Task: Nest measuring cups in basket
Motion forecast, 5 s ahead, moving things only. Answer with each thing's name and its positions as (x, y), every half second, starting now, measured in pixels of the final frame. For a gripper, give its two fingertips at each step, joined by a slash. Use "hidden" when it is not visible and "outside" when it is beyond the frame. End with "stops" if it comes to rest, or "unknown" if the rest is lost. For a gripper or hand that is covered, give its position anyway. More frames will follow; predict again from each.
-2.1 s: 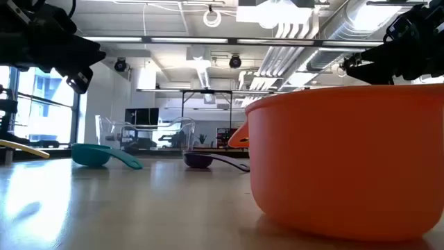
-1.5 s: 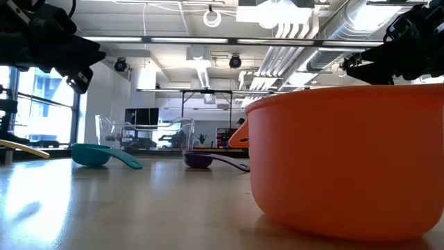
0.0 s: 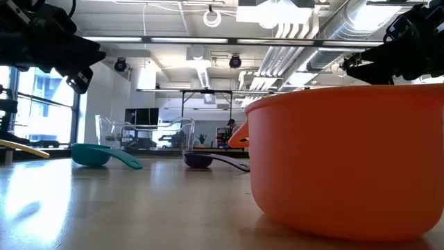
robot's left gripper: (105, 56)/(100, 50) (105, 56)/(100, 50) (105, 56)/(100, 50) (105, 56)/(100, 50) (105, 55)/(101, 48) (112, 59)/(110, 52) (118, 63)/(117, 56) (119, 51)/(117, 44) stops
robot's right gripper: (359, 59)/(346, 73) (359, 59)/(346, 73) (359, 59)/(346, 73) (359, 59)/(346, 73) (354, 60)/(344, 74) (353, 19)/(342, 41) outside outside outside/(324, 26) (354, 12)/(380, 38) outside

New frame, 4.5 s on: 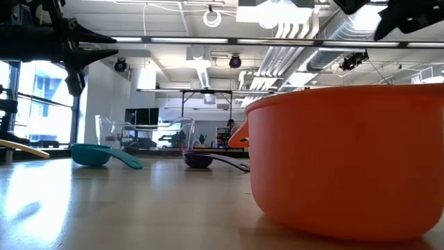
red measuring cup: hidden hidden hidden hidden hidden hidden hidden hidden (263, 31) (251, 15) (261, 6)
robot's left gripper: (119, 51)/(118, 44) (119, 54)/(118, 47) (119, 54)/(118, 47) (119, 54)/(118, 47) (119, 54)/(118, 47) (119, 54)/(118, 47) (119, 54)/(118, 46) (114, 45)/(113, 37) (110, 44)/(109, 36) (110, 59)/(109, 51) (113, 59)/(113, 51)
robot's right gripper: (354, 12)/(380, 38) outside outside outside outside outside outside (346, 60)/(347, 60) (279, 19)/(279, 20) outside outside

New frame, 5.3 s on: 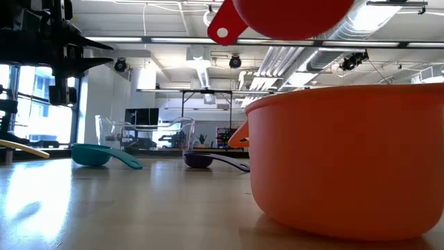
orange measuring cup: (345, 160) (345, 160) (346, 159) (347, 158) (334, 157) (326, 157) stops
red measuring cup: (286, 7) (318, 40) (336, 59) (336, 81) (329, 121) (325, 145) stops
robot's right gripper: outside (380, 38)/(379, 38) (404, 55)/(403, 55) (400, 75)/(399, 75) (377, 67)/(370, 65) (361, 71)/(342, 67) (327, 97)/(317, 95) (321, 108)/(323, 108) (358, 105)/(361, 104) (346, 70)/(349, 71) (347, 47)/(350, 47)

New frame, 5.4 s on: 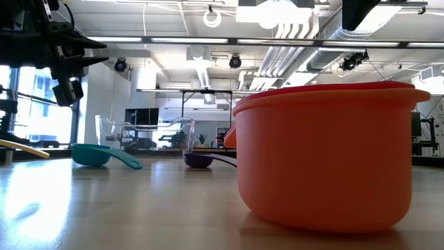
blue measuring cup: hidden hidden hidden hidden hidden hidden (397, 151) hidden (290, 10) (279, 4) (278, 7)
robot's left gripper: (108, 58)/(106, 50) (108, 58)/(106, 50) (110, 59)/(108, 51) (115, 61)/(114, 53) stops
robot's right gripper: (345, 29)/(348, 30) (368, 65)/(371, 66) (366, 82)/(370, 85) (374, 109)/(368, 112) (386, 135)/(376, 137) (391, 156)/(383, 155) (387, 154)/(386, 154) (346, 98)/(345, 98) outside outside outside

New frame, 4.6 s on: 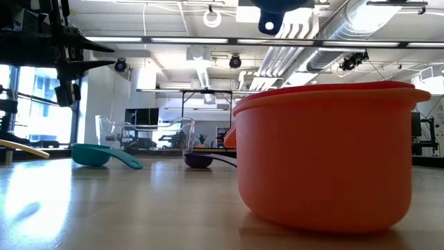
orange measuring cup: (325, 158) (325, 158) (325, 158) (325, 158) (325, 158) (325, 158) (325, 158) (312, 158) (308, 158) stops
red measuring cup: (324, 146) (324, 146) (324, 146) (324, 146) (324, 146) (324, 146) (324, 146) (312, 146) (307, 147) stops
blue measuring cup: (277, 3) (279, 8) (329, 21) (321, 27) (315, 37) (314, 58) (315, 72) (302, 74) (294, 73) (292, 72) (290, 70)
robot's right gripper: outside outside (396, 22)/(394, 22) (372, 33)/(370, 33) (373, 44)/(371, 44) (379, 51)/(368, 48) (388, 60)/(367, 55) (355, 66)/(337, 61) (362, 64)/(343, 58) (355, 64)/(337, 58) (355, 63)/(336, 58)

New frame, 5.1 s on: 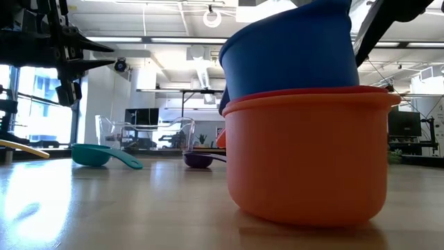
blue measuring cup: (289, 70) (288, 58) (301, 71) (302, 102) (304, 134) stops
robot's left gripper: (115, 61)/(114, 53) (115, 61)/(114, 53) (115, 61)/(114, 53) (115, 61)/(114, 53) (115, 61)/(114, 53) (115, 61)/(114, 53) (115, 61)/(114, 53) (115, 61)/(114, 53) (114, 58)/(113, 50) (102, 2)/outside (81, 8)/outside
robot's right gripper: (354, 62)/(335, 56) (347, 51)/(327, 46) (376, 48)/(354, 43) (384, 49)/(348, 42) (358, 33)/(318, 26) (232, 5)/(222, 8) outside/(191, 6) (177, 6)/(188, 17) (177, 5)/(188, 16) (183, 12)/(193, 22) (203, 30)/(214, 38)

